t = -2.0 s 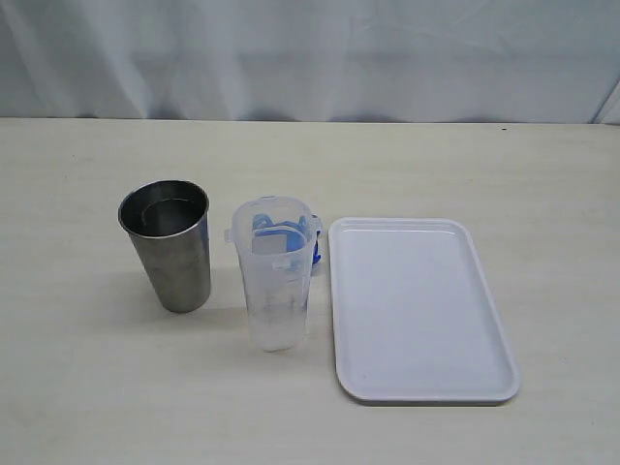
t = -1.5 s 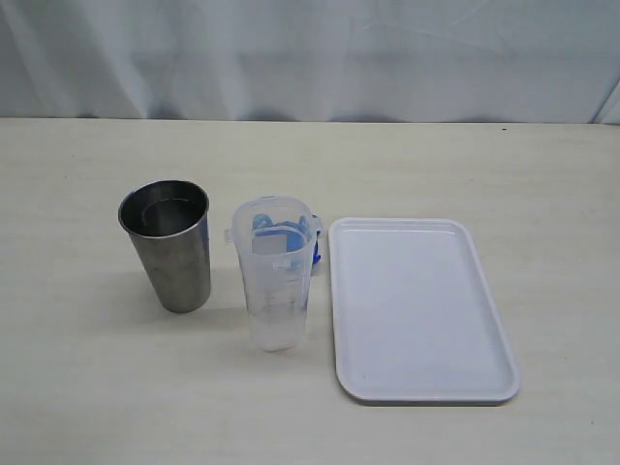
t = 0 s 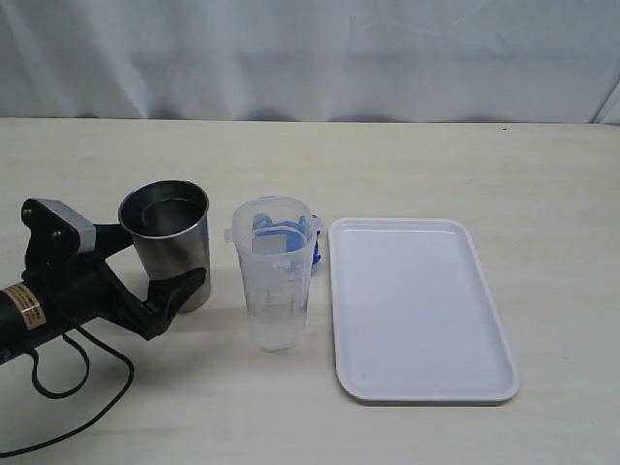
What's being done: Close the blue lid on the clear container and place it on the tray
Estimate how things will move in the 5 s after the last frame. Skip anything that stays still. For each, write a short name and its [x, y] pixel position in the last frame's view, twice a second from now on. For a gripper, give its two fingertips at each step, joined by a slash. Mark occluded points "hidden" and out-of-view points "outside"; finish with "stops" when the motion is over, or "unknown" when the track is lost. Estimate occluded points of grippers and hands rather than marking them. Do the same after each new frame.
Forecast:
stainless steel cup: [167, 246] [167, 246] [167, 246] [167, 246] [166, 245] [165, 241] [170, 226] [180, 192] [191, 158] [203, 148] [212, 150]
robot's left gripper: [143, 229]/[203, 272] [153, 220]/[212, 260] [161, 210]/[218, 251] [162, 216]/[218, 257] [167, 219]/[216, 256] [174, 224]/[214, 255] [170, 195]/[212, 229] [192, 133]/[233, 168] [204, 125]/[242, 161] [219, 129]/[254, 170] [226, 128]/[258, 177]

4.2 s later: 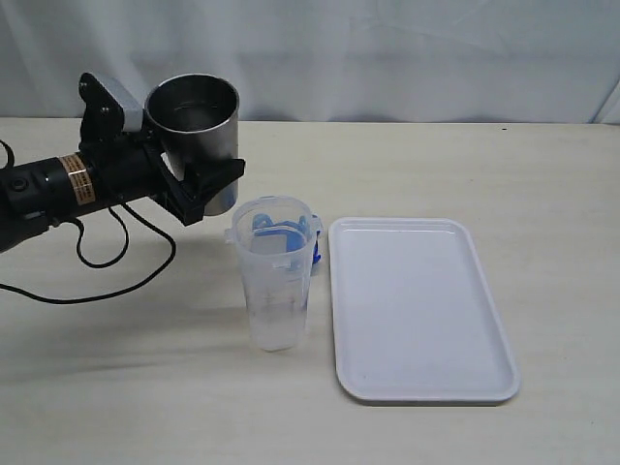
stainless steel cup: [195, 144] [209, 150] [214, 150] [216, 151] [218, 153] [220, 156] [223, 158] [224, 158] [224, 155] stops
robot's left gripper: [211, 125]/[247, 163] [223, 129]/[256, 174] [226, 127]/[258, 178] [226, 127]/[257, 180] [227, 131]/[258, 182] [232, 138]/[260, 191] [235, 137]/[260, 196] [236, 135]/[259, 197] [233, 127]/[255, 190] [233, 125]/[255, 190] [232, 120]/[252, 186]

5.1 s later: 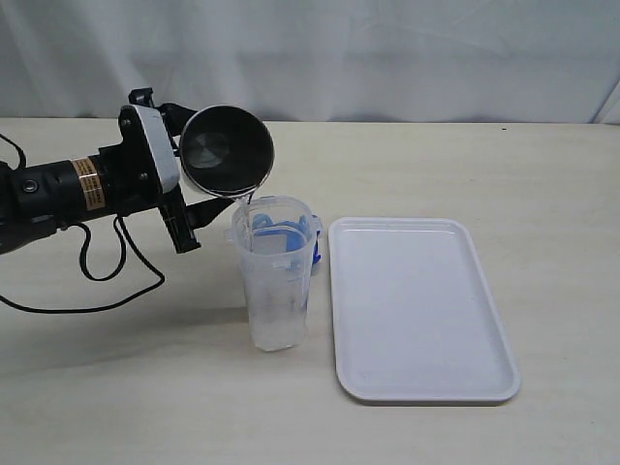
stainless steel cup: [225, 152] [226, 154] [223, 150] [189, 134] [124, 125] [65, 137] [75, 156] [77, 161] [79, 165] stops
robot's left gripper: [232, 120]/[252, 186] [232, 120]/[251, 186] [230, 121]/[253, 185] [203, 111]/[242, 154] [124, 106]/[174, 121] [61, 130]/[113, 137] [70, 148]/[120, 157] [74, 150]/[124, 160] [76, 151]/[125, 161] [73, 143]/[128, 154] [67, 168]/[124, 181]

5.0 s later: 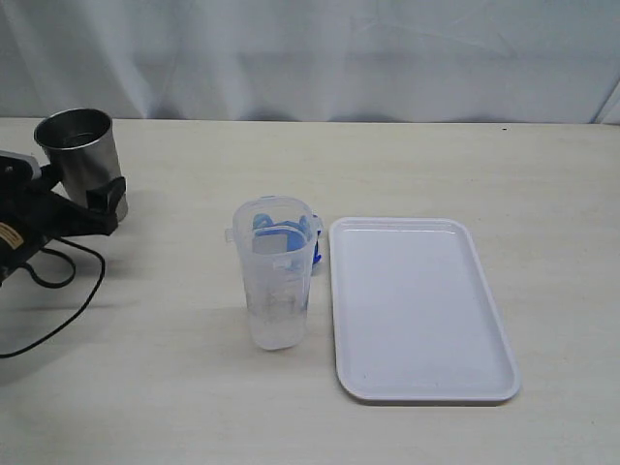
blue lid: [285, 241] [285, 241] [285, 241] [285, 241] [285, 241] [285, 241] [286, 243] [286, 243] [275, 243] [262, 242] [213, 254]
robot's left gripper: [67, 168]/[124, 181] [56, 200]/[116, 214] [132, 213]/[145, 220] [205, 226]/[205, 227] [225, 200]/[240, 208] [251, 207]/[264, 214] [258, 219]/[271, 226] [261, 217]/[273, 226] [263, 221]/[264, 222] [256, 225]/[256, 225] [191, 220]/[192, 220]

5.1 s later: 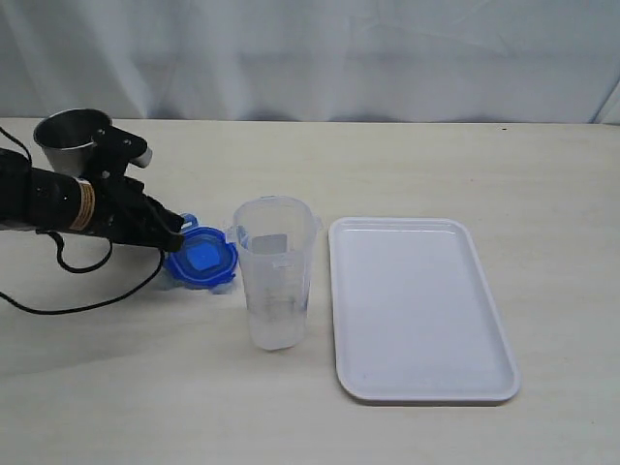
blue lid: [201, 257] [174, 285] [183, 285] [187, 285] [187, 285] [190, 279] [199, 253] [213, 209] [227, 164] [251, 142] [270, 151]
robot's left gripper: [183, 224]/[184, 225] [155, 263]/[156, 263] [155, 246]/[167, 253] [153, 229]/[177, 241] [164, 231]/[187, 243] [172, 246]/[180, 250] [171, 233]/[173, 233] [168, 159]/[170, 160] [206, 71]/[208, 73] [270, 108]/[270, 111] [291, 118]/[291, 121]

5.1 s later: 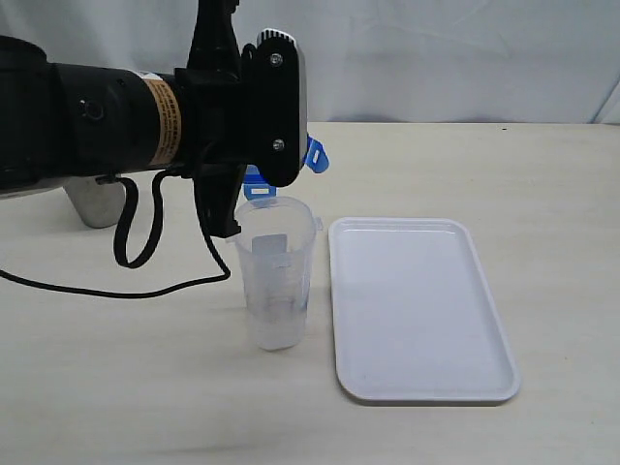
blue lid: [273, 153] [275, 155] [277, 159] [277, 163] [274, 166] [275, 166] [260, 155] hidden hidden hidden hidden
robot's left gripper: [292, 118]/[292, 122] [295, 119]/[296, 122] [286, 124]/[287, 127] [294, 121]/[294, 124] [300, 132]/[300, 135] [295, 134]/[295, 138] [272, 110]/[272, 114] [224, 64]/[225, 67] [281, 118]/[281, 122] [305, 137]/[305, 140] [313, 144]/[313, 147]

